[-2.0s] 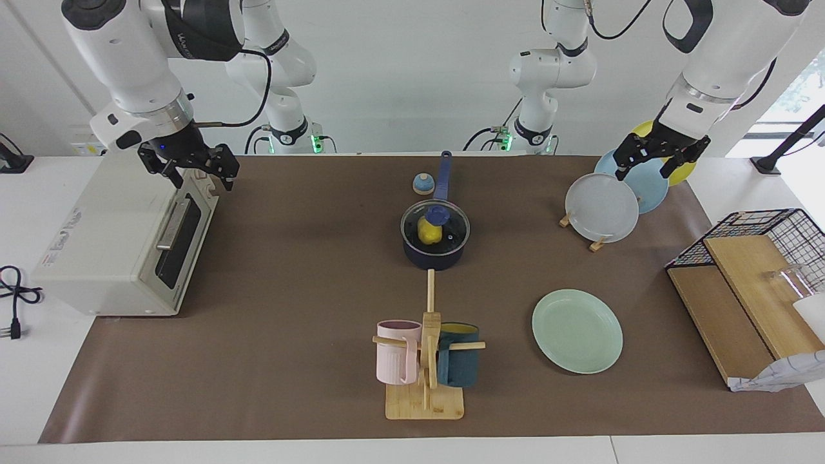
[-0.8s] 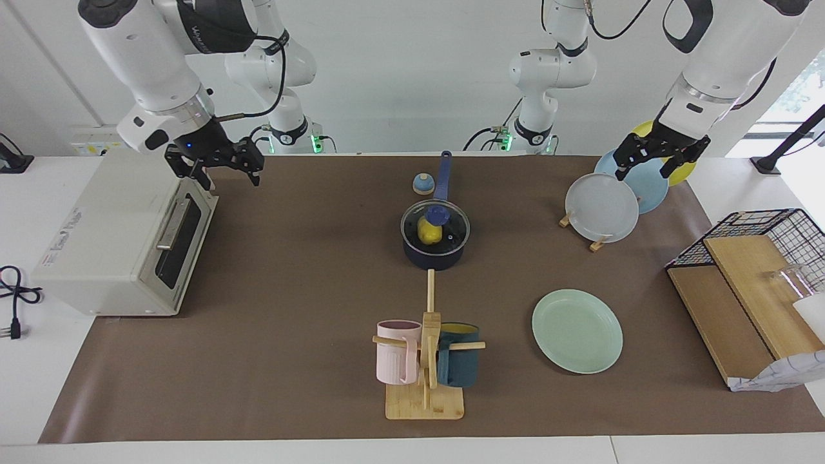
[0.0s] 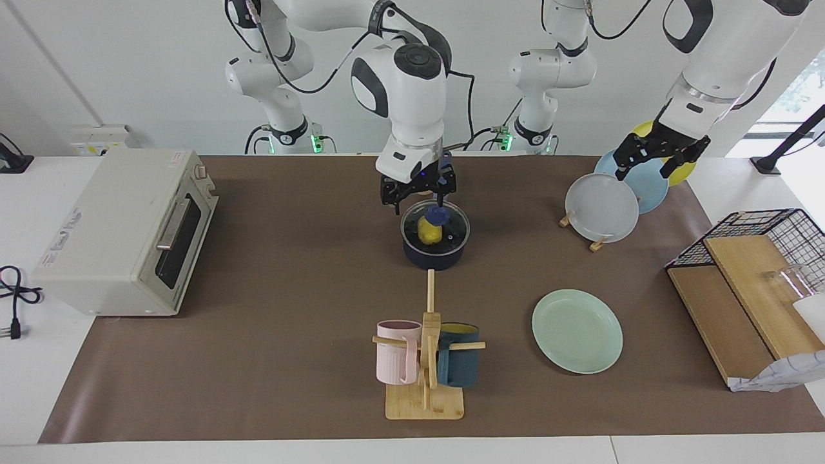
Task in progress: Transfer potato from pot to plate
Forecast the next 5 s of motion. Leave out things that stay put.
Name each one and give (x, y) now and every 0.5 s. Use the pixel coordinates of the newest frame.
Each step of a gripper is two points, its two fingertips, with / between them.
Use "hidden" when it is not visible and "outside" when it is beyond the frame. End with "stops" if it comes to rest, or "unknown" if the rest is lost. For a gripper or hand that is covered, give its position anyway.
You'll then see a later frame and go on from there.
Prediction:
glass lid with blue knob: (434, 226) (434, 226) (434, 226) (434, 226) (434, 226) (431, 226) (375, 241) (281, 264) (248, 265) (254, 260) (254, 260)
robot's left gripper: (622, 177)/(664, 175) (622, 177)/(664, 175) (622, 177)/(664, 175) (622, 177)/(664, 175) (622, 177)/(664, 175) (622, 177)/(663, 175) (620, 178)/(662, 175) (525, 181)/(565, 178) (436, 224)/(470, 221) (422, 230)/(456, 227) (416, 234)/(448, 231)
robot's right gripper: (398, 212)/(437, 205) (407, 221)/(443, 214) (419, 218)/(453, 209) (421, 222)/(454, 213) (424, 224)/(448, 218) (424, 224)/(448, 218) (371, 234)/(398, 228) (258, 261)/(285, 253) (235, 261)/(260, 253) (229, 257)/(265, 246) (195, 219)/(241, 211)

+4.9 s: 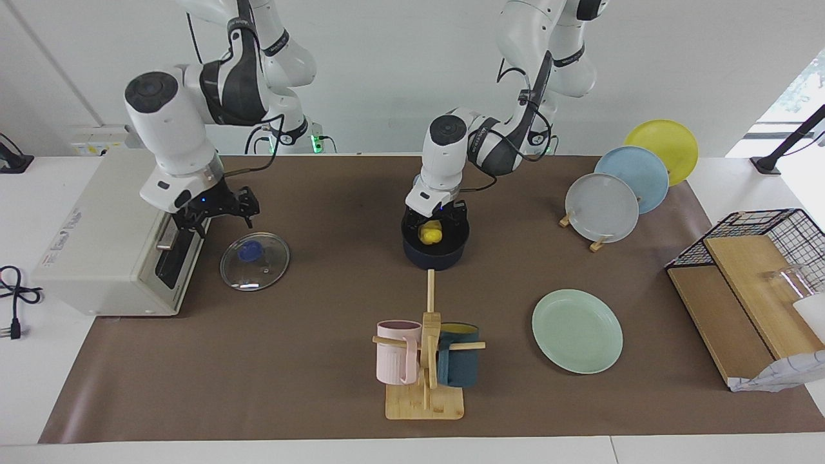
yellow potato: (429, 229) (430, 230) (432, 230) (438, 228) (467, 232) (550, 269) (592, 301) (572, 316) stops
robot's left gripper: (416, 234)/(449, 231) (415, 232)/(447, 228) (419, 235)/(443, 232) (423, 237)/(444, 234) (446, 223)/(469, 218) (565, 252)/(589, 247) (582, 313)/(606, 310) (563, 319)/(587, 318) (560, 319)/(593, 319) (615, 269)/(655, 267) (632, 177)/(674, 175)
robot's right gripper: (205, 234)/(248, 225) (183, 190)/(231, 186) (188, 188)/(236, 184) (187, 186)/(235, 182) (178, 185)/(226, 183) stops

